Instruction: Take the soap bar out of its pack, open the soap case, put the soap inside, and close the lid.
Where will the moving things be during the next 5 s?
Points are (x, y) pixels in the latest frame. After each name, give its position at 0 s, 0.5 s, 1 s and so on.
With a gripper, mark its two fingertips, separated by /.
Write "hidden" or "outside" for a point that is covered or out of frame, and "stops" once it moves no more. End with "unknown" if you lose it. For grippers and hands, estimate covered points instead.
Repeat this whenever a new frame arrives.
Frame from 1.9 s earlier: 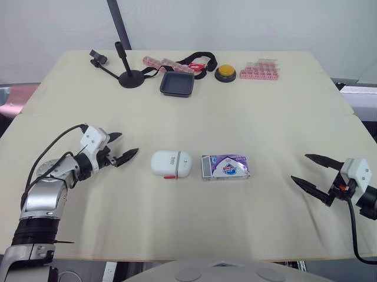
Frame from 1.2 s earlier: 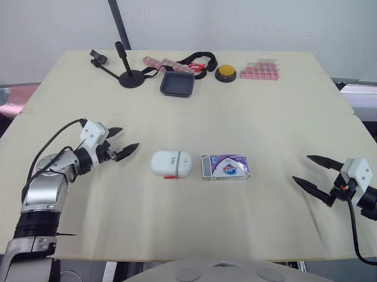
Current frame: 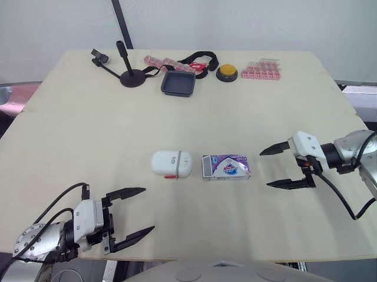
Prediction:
purple and white soap pack: (225, 167) (223, 166) (223, 166) (223, 166) (223, 166) (229, 163) (242, 163) (262, 159) (303, 139) (321, 136) (328, 137)
purple soap bar: hidden hidden hidden hidden hidden hidden (232, 164) (238, 163) (242, 164) (245, 165) (246, 165)
left gripper: (146, 189)/(155, 226) (143, 184)/(151, 218) (140, 185)/(147, 220) (139, 174)/(147, 206) (143, 169)/(151, 202) (147, 163)/(156, 196) (153, 160)/(161, 193) (156, 162)/(163, 196) (156, 160)/(163, 194) (160, 156)/(168, 189) (163, 153)/(169, 185)
right gripper: (259, 155)/(266, 184) (247, 148)/(253, 175) (241, 149)/(246, 176) (238, 150)/(242, 176) (239, 152)/(241, 173) (245, 149)/(247, 169) (259, 147)/(261, 167) (280, 143)/(283, 163) (328, 134)/(319, 149) (346, 138)/(327, 146) (330, 145)/(310, 155)

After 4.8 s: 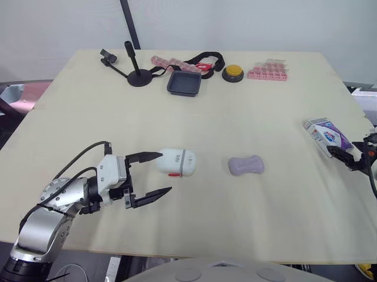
purple and white soap pack: (328, 137) (327, 136) (326, 136) (326, 136) (326, 136) (326, 136) (326, 136) (326, 136) (333, 139) (340, 143) (342, 144)
purple soap bar: (246, 165) (246, 165) (245, 164) (245, 164) (245, 164) (245, 164) (245, 164) (245, 164) (249, 166) (253, 168) (255, 168)
white soap case body: (170, 162) (170, 162) (169, 162) (172, 161) (174, 159) (174, 158) (174, 158) (176, 156) (190, 152) (204, 147) (204, 147)
white soap case lid: (190, 163) (189, 163) (188, 163) (190, 161) (192, 159) (193, 158) (193, 158) (194, 156) (212, 152) (229, 148) (230, 149)
left gripper: (163, 154)/(172, 187) (162, 152)/(165, 183) (160, 150)/(157, 179) (172, 148)/(169, 175) (176, 147)/(176, 172) (176, 146)/(177, 170) (176, 146)/(177, 170) (177, 145)/(177, 169) (192, 137)/(192, 165) (208, 130)/(206, 162) (207, 131)/(206, 162)
right gripper: (352, 142)/(326, 146) (299, 150)/(286, 169) (246, 157)/(246, 191) (244, 161)/(244, 194) (245, 162)/(246, 195) (259, 163)/(258, 194) (280, 163)/(276, 192) (280, 167)/(276, 197) (256, 157)/(249, 175) (233, 146)/(221, 154) (232, 149)/(224, 153)

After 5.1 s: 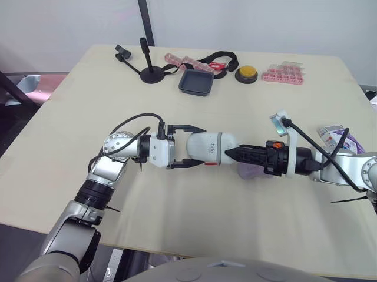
purple and white soap pack: (343, 144) (345, 146) (340, 143) (335, 140) (332, 138) (333, 139) (324, 134) (326, 136) stops
purple soap bar: (255, 169) (256, 169) (254, 168) (251, 166) (249, 165) (250, 166) (244, 163) stops
white soap case body: (204, 147) (203, 146) (202, 147) (201, 148) (199, 148) (196, 147) (193, 142) (197, 147) (189, 157) (173, 151) (169, 154)
white soap case lid: (230, 149) (246, 153) (271, 159) (297, 165) (317, 170) (319, 170) (310, 165) (312, 167) stops
grey ribbed soap tray: hidden (210, 147) (209, 148) (207, 148) (205, 148) (200, 147) (196, 144) (207, 151) (210, 162) stops
left gripper: (207, 131)/(206, 162) (205, 130)/(204, 161) (204, 132)/(204, 162) (202, 133)/(203, 163) (200, 134)/(201, 163) (194, 133)/(198, 160) (192, 130)/(192, 155) (199, 135)/(196, 159) (190, 145)/(187, 169) (175, 139)/(171, 162) (175, 141)/(170, 166)
right gripper: (232, 150)/(224, 152) (248, 153)/(242, 155) (274, 156)/(268, 164) (301, 159)/(295, 174) (318, 154)/(312, 174) (299, 118)/(286, 142) (266, 176)/(258, 209) (263, 177)/(256, 209) (264, 176)/(257, 208) stops

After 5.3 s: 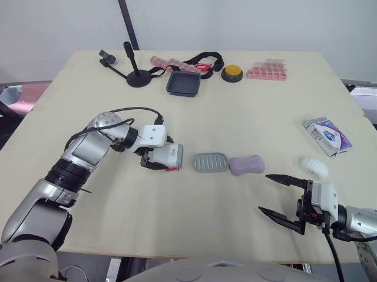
purple and white soap pack: (327, 136) (325, 135) (322, 134) (318, 133) (316, 132) stops
purple soap bar: (247, 165) (245, 165) (242, 165) (241, 164) (239, 163) (239, 163) (230, 161) (219, 160) (207, 158) (204, 159) (204, 160)
white soap case body: (167, 156) (165, 157) (163, 157) (161, 157) stops
white soap case lid: (313, 168) (312, 167) hidden hidden (302, 163) (302, 163) hidden hidden hidden hidden hidden
grey ribbed soap tray: (210, 163) (209, 163) (207, 163) (205, 163) stops
left gripper: (174, 143)/(169, 168) (168, 140)/(167, 170) (157, 167)/(160, 201) (155, 186)/(158, 222) (158, 191)/(161, 228) (162, 187)/(166, 224) (166, 178)/(171, 215) (170, 169)/(176, 205) (174, 159)/(182, 195) (174, 155)/(182, 189) (170, 150)/(177, 182)
right gripper: (265, 176)/(258, 206) (268, 173)/(260, 202) (263, 161)/(258, 192) (250, 153)/(250, 183) (237, 150)/(241, 176) (232, 150)/(237, 175) (223, 150)/(227, 173) (213, 150)/(216, 169) (202, 150)/(204, 166) (200, 148)/(201, 169) (206, 149)/(207, 175)

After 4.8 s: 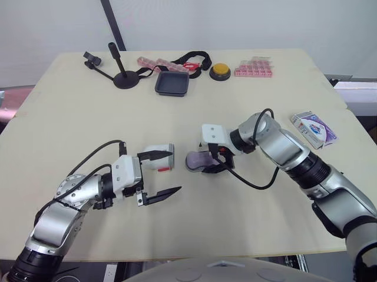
purple and white soap pack: (313, 130) (317, 131) (320, 133) (322, 134) (323, 135) (322, 134) (321, 133) (319, 132) (318, 132) (318, 132) (322, 133)
purple soap bar: (203, 160) (205, 160) (208, 159) (209, 159) (209, 159) (208, 159) (207, 159) (206, 159) (205, 158) (205, 157) (230, 156)
white soap case body: (158, 157) (161, 156) (163, 155) (165, 155) (166, 154) (168, 155) (170, 157) (171, 157) (171, 158) (171, 158) (180, 156)
grey ribbed soap tray: (202, 162) (204, 162) (206, 162) (208, 162) (209, 162) (207, 162) (206, 162) (205, 162) (204, 161) (204, 159) (229, 159)
left gripper: (173, 153)/(182, 186) (166, 147)/(170, 177) (159, 140)/(158, 168) (161, 140)/(160, 167) (166, 141)/(164, 167) (167, 142)/(166, 167) (170, 144)/(168, 170) (171, 145)/(168, 170) (171, 145)/(169, 171) (171, 145)/(170, 171) (179, 143)/(178, 169)
right gripper: (199, 146)/(201, 172) (217, 152)/(217, 180) (236, 158)/(232, 188) (243, 162)/(239, 191) (246, 163)/(242, 193) (247, 159)/(245, 189) (219, 144)/(219, 171) (207, 148)/(208, 173) (205, 149)/(205, 172) (203, 149)/(203, 168) (228, 147)/(229, 167)

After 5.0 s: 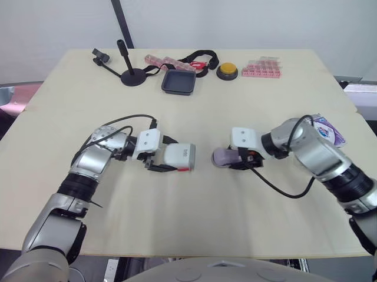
purple soap bar: (230, 156) (226, 155) (223, 153) (221, 153) (221, 154) (222, 154) (221, 154) (217, 153) (206, 152) (206, 152) (209, 155)
white soap case body: (180, 156) (188, 154) (196, 153) (201, 152) (202, 152) (202, 152) (202, 152) (202, 152) (202, 152) (202, 152) (205, 155)
grey ribbed soap tray: (229, 159) (225, 157) (222, 155) (221, 155) (221, 156) (222, 156) (221, 156) (217, 155) (206, 154) (206, 154) (209, 156)
left gripper: (179, 143)/(178, 169) (187, 142)/(187, 167) (194, 140)/(195, 165) (199, 139)/(201, 164) (200, 140)/(201, 165) (200, 140)/(201, 165) (200, 140)/(201, 165) (200, 140)/(201, 165) (200, 140)/(201, 164) (200, 140)/(201, 165) (204, 142)/(204, 168)
right gripper: (228, 147)/(229, 167) (224, 146)/(225, 166) (221, 145)/(221, 164) (219, 143)/(220, 166) (227, 143)/(226, 169) (241, 146)/(239, 166) (246, 153)/(245, 162) (238, 153)/(237, 157) (227, 151)/(226, 153) (243, 158)/(242, 160) (239, 170)/(233, 177)

